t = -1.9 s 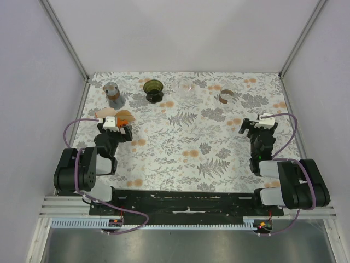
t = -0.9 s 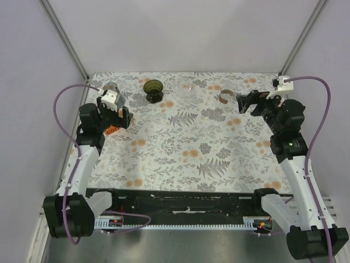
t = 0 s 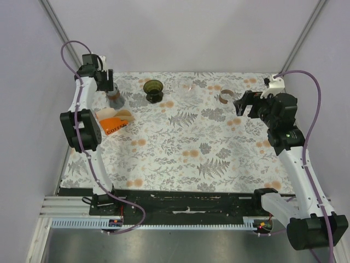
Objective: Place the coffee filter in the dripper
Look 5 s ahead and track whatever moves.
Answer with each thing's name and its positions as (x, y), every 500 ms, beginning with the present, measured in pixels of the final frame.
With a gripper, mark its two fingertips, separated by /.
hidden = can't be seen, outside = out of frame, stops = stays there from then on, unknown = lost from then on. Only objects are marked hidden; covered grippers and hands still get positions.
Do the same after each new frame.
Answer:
grey glass carafe with brown band: (114, 96) (114, 96) (117, 95) (124, 94) (160, 120) (168, 131) stops
dark green dripper: (154, 91) (154, 91) (154, 91) (154, 91) (154, 91) (154, 91) (154, 91) (154, 91) (154, 91) (153, 86) (164, 108)
robot's left gripper: (98, 90)/(112, 90) (108, 92)/(108, 92) (110, 92)/(110, 92) (113, 79)/(113, 79) (167, 110)/(167, 110) (167, 122)/(167, 122) (167, 98)/(175, 110) (132, 82)/(146, 83) (146, 88)/(146, 88) (140, 78)/(140, 78) (158, 101)/(158, 101)
robot's right gripper: (235, 102)/(254, 101) (236, 101)/(255, 99) (240, 99)/(260, 98) stops

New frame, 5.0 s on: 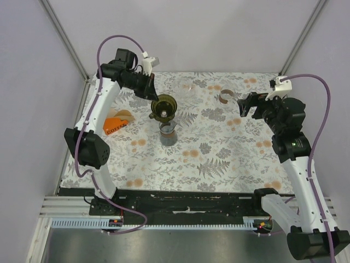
dark green dripper: (164, 108) (166, 122) stops
brown paper coffee filter: (122, 116) (122, 116) (122, 116) (122, 116) (122, 116) (122, 116) (120, 109) (130, 88) (153, 93) (159, 99) (160, 103)
robot's left gripper: (158, 100)/(158, 100) (162, 113)/(162, 113) (156, 105)/(164, 110) (124, 99)/(131, 103) (119, 109)/(124, 112) (117, 113)/(119, 114) (118, 110)/(118, 110) (121, 86)/(121, 86) (149, 93)/(149, 93) (156, 101)/(156, 101) (158, 103)/(158, 103)
robot's right gripper: (239, 100)/(259, 98) (239, 100)/(259, 98) (239, 101)/(259, 98) (238, 102)/(258, 99) (236, 104)/(255, 101) (235, 104)/(255, 101) (236, 104)/(255, 101) (225, 98)/(244, 93) (175, 116)/(181, 94) (164, 117)/(164, 98) (164, 111)/(164, 108)

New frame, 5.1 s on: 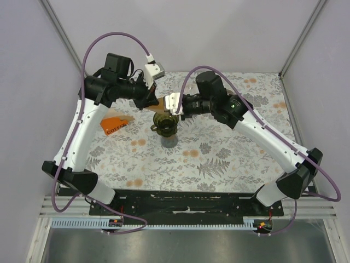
brown paper coffee filter: (160, 104) (165, 106) (164, 115) stops
robot's left gripper: (159, 103)/(159, 103) (159, 103)/(159, 103) (160, 113)/(160, 113) (160, 113)/(160, 113) (159, 111)/(161, 113) (148, 102)/(156, 109) (145, 104)/(154, 108) (146, 112)/(154, 113) (148, 110)/(156, 111) (151, 112)/(157, 113) (154, 115)/(159, 116)
robot's right gripper: (165, 111)/(165, 110) (167, 119)/(167, 119) (169, 118)/(169, 114) (167, 109)/(167, 108) (167, 116)/(167, 115) (166, 120)/(166, 119) (163, 123)/(162, 122) (164, 125)/(164, 124) (162, 123)/(162, 122) (158, 122)/(158, 119) (159, 120)/(159, 115)

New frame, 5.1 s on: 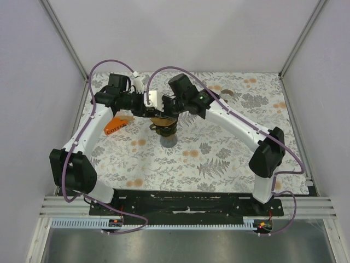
robot's right gripper: (159, 118)/(159, 113) (162, 127)/(160, 114) (165, 132)/(163, 123) (167, 133)/(165, 124) (167, 124)/(167, 110) (170, 109)/(178, 100) (168, 118)/(175, 111) (169, 117)/(173, 112) (168, 117)/(172, 113) (167, 118)/(171, 113) (166, 118)/(173, 110)

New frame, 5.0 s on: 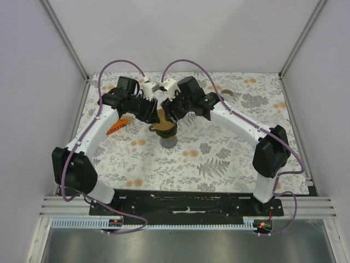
grey glass carafe with brown band: (168, 134) (168, 134) (168, 134) (168, 134) (168, 134) (167, 133) (163, 123) (160, 115) stops
dark green dripper: (165, 123) (165, 123) (165, 123) (165, 123) (165, 123) (164, 121) (160, 111) (157, 102) stops
brown paper coffee filter: (165, 119) (166, 117) (166, 117) (166, 117) (166, 117) (165, 115) (160, 105) (157, 95) stops
robot's left gripper: (154, 119)/(160, 122) (153, 117)/(160, 121) (152, 113)/(161, 118) (147, 103)/(156, 109) (131, 97)/(141, 100) (129, 97)/(139, 100) (127, 98)/(138, 100) (119, 97)/(130, 99) (116, 97)/(128, 98) (114, 99)/(126, 100) (112, 101)/(125, 102)
robot's right gripper: (166, 119)/(173, 110) (168, 111)/(176, 101) (168, 111)/(175, 101) (177, 113)/(180, 105) (181, 157)/(180, 154) (174, 153)/(172, 150) (165, 136)/(163, 132) (163, 134)/(161, 126) (177, 132)/(177, 112) (226, 85)/(243, 78) (235, 86)/(252, 84)

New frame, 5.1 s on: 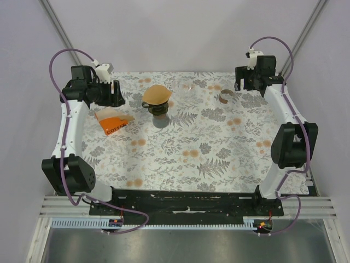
clear glass carafe with brown band: (226, 96) (226, 96) (227, 96) (219, 106) (198, 130) (191, 137) stops
clear glass dripper: (186, 90) (186, 90) (186, 90) (186, 90) (186, 90) (186, 90) (186, 90) (186, 90) (185, 86) (187, 93) (191, 111)
robot's right gripper: (235, 86)/(252, 84) (232, 86)/(248, 84) (230, 90)/(243, 89) (232, 98)/(232, 98) (194, 128)/(194, 127) (188, 119)/(194, 106) (190, 71)/(201, 68) (181, 84)/(189, 84) (186, 87)/(186, 87) (198, 73)/(198, 73) (196, 113)/(196, 113)

